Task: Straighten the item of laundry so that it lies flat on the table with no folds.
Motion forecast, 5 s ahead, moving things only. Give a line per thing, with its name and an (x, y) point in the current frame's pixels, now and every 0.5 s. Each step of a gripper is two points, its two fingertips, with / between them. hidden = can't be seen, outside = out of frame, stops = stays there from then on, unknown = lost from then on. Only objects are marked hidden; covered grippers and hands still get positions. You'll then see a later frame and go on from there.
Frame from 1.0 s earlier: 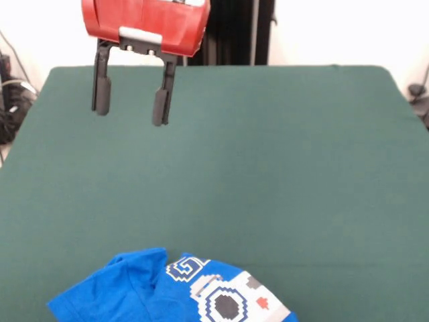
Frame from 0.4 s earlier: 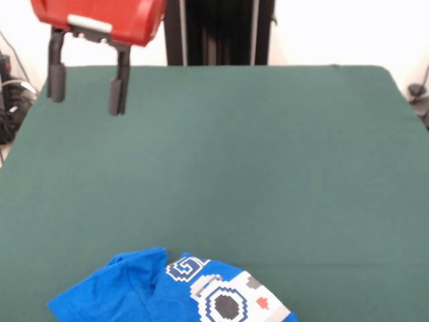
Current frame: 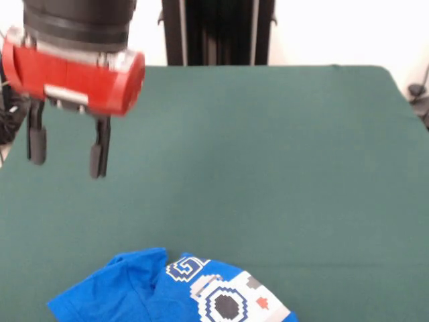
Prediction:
robot gripper: (38, 164)/(96, 177) (66, 223)/(119, 233) (105, 243)/(154, 251) (109, 263)/(159, 271) (103, 283)/(152, 292) (98, 291)/(145, 301) (92, 270)/(139, 282) (76, 215)/(127, 229) (48, 199)/(104, 219) (51, 207)/(105, 226) (46, 227)/(102, 245)

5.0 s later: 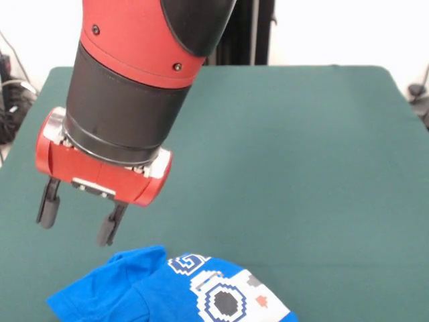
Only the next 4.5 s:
blue printed t-shirt: (173, 292) (173, 292) (173, 292) (172, 293) (170, 294) (152, 299) (123, 305) (120, 301) (126, 292) (131, 285)
robot gripper: (46, 227)/(102, 245) (50, 263)/(105, 278) (68, 266)/(117, 281) (69, 280)/(115, 293) (36, 321)/(86, 321) outside outside (54, 305)/(61, 318) (76, 280)/(83, 293) (98, 255)/(105, 266)

